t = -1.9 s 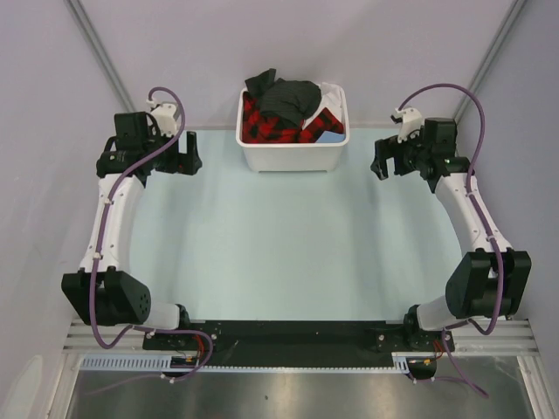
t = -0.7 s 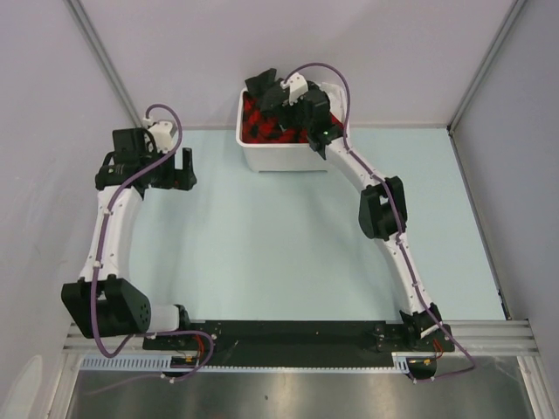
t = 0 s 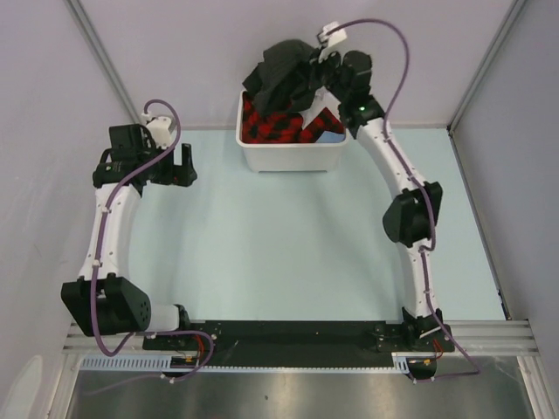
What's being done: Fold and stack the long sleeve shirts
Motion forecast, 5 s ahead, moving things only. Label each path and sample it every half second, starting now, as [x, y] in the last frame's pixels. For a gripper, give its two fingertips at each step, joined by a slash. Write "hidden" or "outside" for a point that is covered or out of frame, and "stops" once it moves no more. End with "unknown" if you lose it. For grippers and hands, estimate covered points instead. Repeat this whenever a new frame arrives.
dark pinstriped long sleeve shirt: [284, 77] [318, 85] [342, 183] [351, 218] [351, 218] [348, 215] [310, 226] [293, 231] [293, 231] [295, 228] [313, 197]
robot's left gripper: [166, 171]/[195, 175] [175, 158]/[202, 162] [219, 191]/[238, 209] [236, 204]/[253, 217] [225, 197]/[244, 210] [213, 194]/[234, 206] [179, 174]/[202, 181] [220, 208]/[234, 227] [226, 244]/[230, 267] [217, 236]/[217, 236] [207, 179]/[207, 179]
robot's right gripper: [298, 63]/[298, 63] [336, 46]/[336, 46] [394, 200]/[417, 200] [339, 226]/[357, 212] [356, 170]/[376, 175] [350, 166]/[350, 166] [256, 228]/[259, 202] [358, 209]/[377, 200] [372, 213]/[377, 211] [391, 190]/[391, 190] [412, 140]/[412, 140]

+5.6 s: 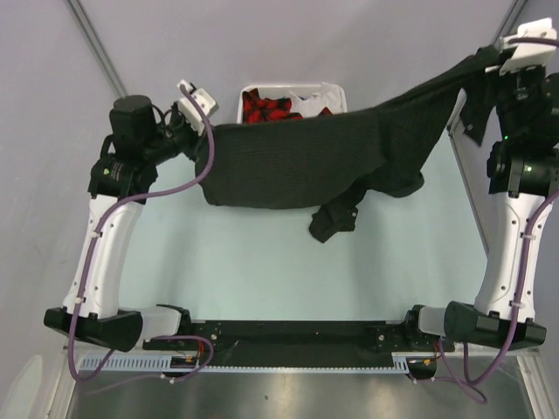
dark pinstriped long sleeve shirt: [340, 150] [358, 133] [371, 180] [338, 218] [286, 249] [286, 253] [286, 253] [290, 247] [298, 237] [300, 233] [300, 233]
robot's left gripper: [215, 128]/[215, 128] [204, 110]/[204, 110] [180, 110]/[180, 110] [215, 126]/[215, 126] [221, 179]/[221, 179] [220, 184]/[220, 184] [219, 181]/[219, 181] [220, 185]/[220, 185] [220, 167]/[220, 167] [259, 233]/[261, 254] [235, 283]/[229, 303]
robot's right gripper: [502, 58]/[502, 58] outside outside [453, 41]/[453, 41] [345, 140]/[345, 140] [348, 183]/[357, 163] [379, 207]/[393, 199] [373, 207]/[373, 207] [385, 173]/[388, 172] [380, 256]/[386, 234] [375, 312]/[367, 290]

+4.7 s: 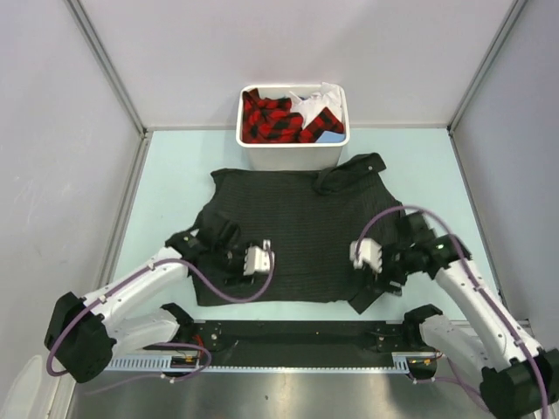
dark pinstriped long sleeve shirt: [300, 233] [300, 233] [300, 225] [302, 215] [304, 209] [304, 209] [304, 209] [307, 207] [313, 206] [311, 243] [311, 247]
robot's left gripper: [251, 265]/[249, 285] [231, 286]/[226, 302] [225, 259]/[225, 259] [221, 197]/[222, 198] [220, 203]/[230, 218] [222, 225]/[230, 243] [219, 231]/[227, 254] [221, 238]/[221, 238] [217, 224]/[217, 224] [205, 262]/[203, 287] [224, 234]/[224, 260]
robot's right gripper: [375, 290]/[375, 268] [373, 307]/[368, 291] [368, 252]/[368, 252] [369, 189]/[380, 176] [360, 235]/[371, 232] [359, 250]/[372, 251] [361, 244]/[361, 244] [368, 208]/[368, 208] [395, 207]/[395, 207] [404, 298]/[425, 268] [384, 237]/[396, 216]

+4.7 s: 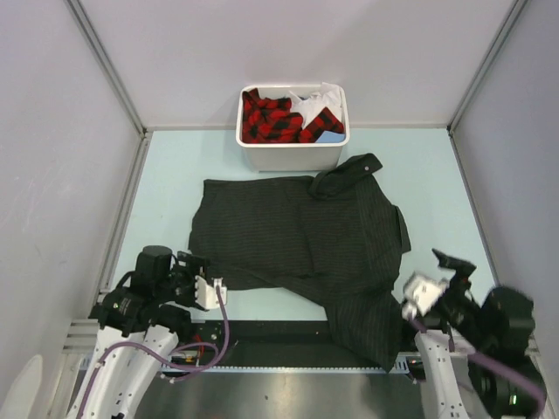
robot's left gripper: [204, 258]/[204, 285] [226, 242]/[225, 266] [227, 292]/[227, 293] [233, 286]/[224, 306] [216, 229]/[223, 245] [209, 222]/[219, 234] [212, 217]/[222, 227] [217, 184]/[228, 194] [224, 162]/[231, 177] [230, 166]/[233, 183] [236, 173]/[236, 185]
robot's right gripper: [407, 281]/[431, 249] [380, 240]/[391, 226] [381, 251]/[391, 247] [404, 240]/[416, 240] [402, 233]/[411, 240] [400, 244]/[400, 244] [422, 259]/[423, 260] [409, 198]/[426, 194] [355, 185]/[369, 175] [354, 186]/[367, 178] [357, 175]/[370, 167]

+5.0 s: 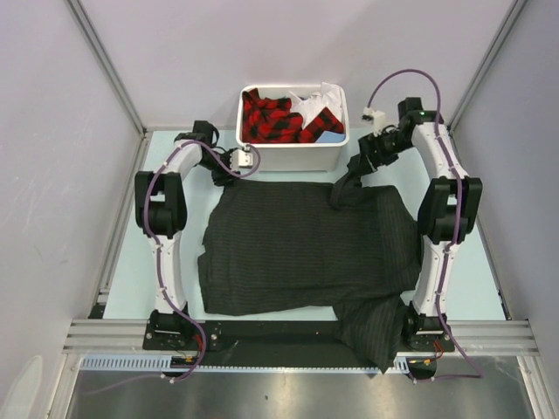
robot's left gripper: [236, 173]/[236, 185] [238, 180]/[238, 182] [238, 181]/[238, 181] [237, 180]/[237, 180] [237, 180]/[237, 180] [236, 179]/[236, 179] [230, 167]/[230, 167] [227, 173]/[227, 173] [230, 194]/[230, 194] [226, 167]/[227, 169] [208, 182]/[213, 187]
robot's right gripper: [357, 175]/[370, 168] [354, 183]/[356, 182] [371, 173]/[372, 173] [342, 190]/[352, 183] [346, 196]/[354, 190] [351, 190]/[351, 190] [387, 154]/[387, 154] [390, 162]/[390, 162] [393, 190]/[393, 190] [392, 159]/[392, 159] [380, 154]/[380, 154]

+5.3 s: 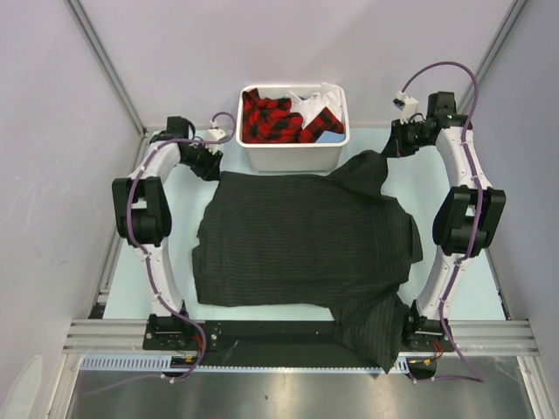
dark pinstriped long sleeve shirt: [312, 249] [312, 249] [312, 249] [312, 249] [312, 249] [312, 249] [312, 249] [312, 255] [313, 261] stops
robot's left gripper: [217, 174]/[222, 179] [231, 199]/[233, 206] [215, 170]/[219, 183] [227, 163]/[229, 177] [230, 169]/[230, 172] [230, 176]/[230, 176] [227, 173]/[227, 173] [220, 193]/[220, 193] [223, 230]/[223, 230] [223, 173]/[231, 201] [228, 146]/[243, 172]
robot's right gripper: [381, 156]/[381, 156] [380, 157]/[380, 157] [379, 158]/[379, 158] [378, 157]/[378, 157] [377, 159]/[377, 159] [377, 160]/[377, 160] [383, 158]/[383, 158] [388, 179]/[388, 179] [384, 224]/[384, 224] [387, 198]/[402, 188] [377, 181]/[390, 174]

